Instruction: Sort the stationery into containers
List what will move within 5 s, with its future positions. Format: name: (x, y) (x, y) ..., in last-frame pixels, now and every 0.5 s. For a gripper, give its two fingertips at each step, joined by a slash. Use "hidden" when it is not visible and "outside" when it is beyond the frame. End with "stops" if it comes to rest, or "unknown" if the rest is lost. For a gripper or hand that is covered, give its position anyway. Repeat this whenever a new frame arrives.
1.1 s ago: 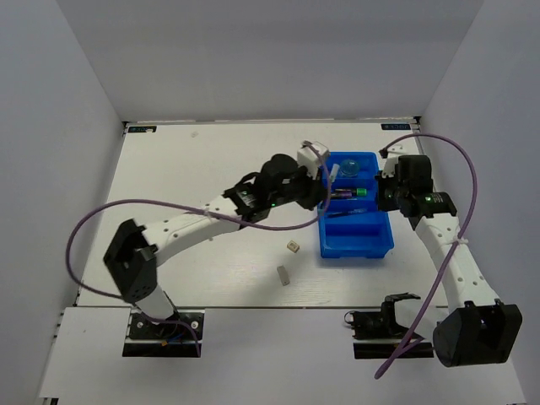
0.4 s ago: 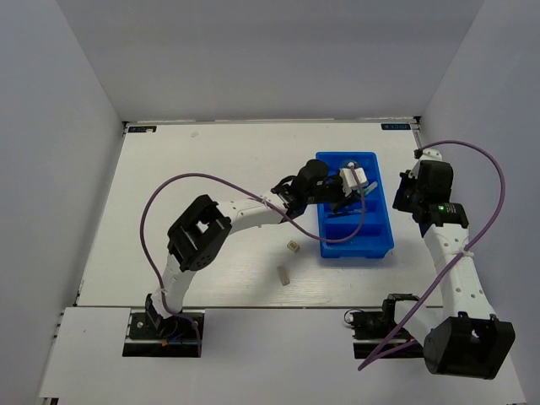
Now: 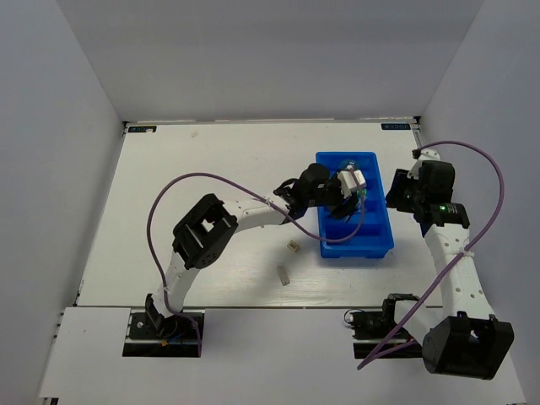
small tan eraser: (293, 246) (293, 246) (293, 246) (293, 246) hidden hidden hidden hidden (373, 239) stops
robot's left gripper: (351, 192)/(358, 209) (324, 178)/(324, 178) (218, 246)/(234, 246) (202, 262)/(219, 259) (202, 263)/(219, 261) (213, 266)/(226, 266) (246, 264)/(249, 265) (270, 261)/(280, 261) (276, 263)/(288, 261) (284, 266)/(293, 262) (277, 274)/(288, 270)
robot's right gripper: (388, 197)/(401, 199) (364, 201)/(365, 200) (297, 226)/(306, 210) (294, 245)/(303, 229) (291, 251)/(298, 239) (292, 250)/(294, 247) (307, 213)/(309, 209) (356, 231)/(357, 226) (355, 238)/(358, 225) (354, 221)/(358, 214) (358, 223)/(364, 215)

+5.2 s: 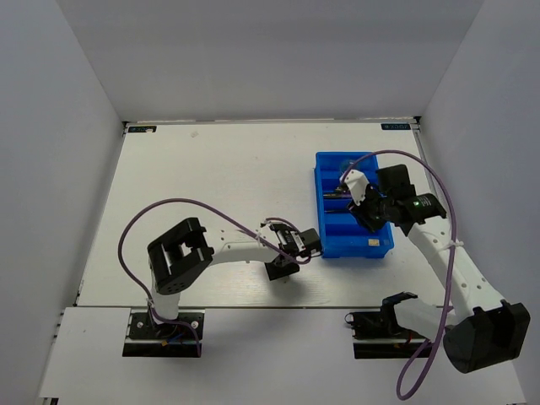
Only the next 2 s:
robot's left gripper: (276, 276)/(287, 273) (289, 265)/(289, 265) (323, 232)/(326, 233) (343, 225)/(346, 226) (337, 225)/(351, 230)
robot's right gripper: (359, 223)/(365, 215) (370, 214)/(370, 214) (372, 223)/(372, 223) (377, 225)/(381, 223) (374, 227)/(388, 221)

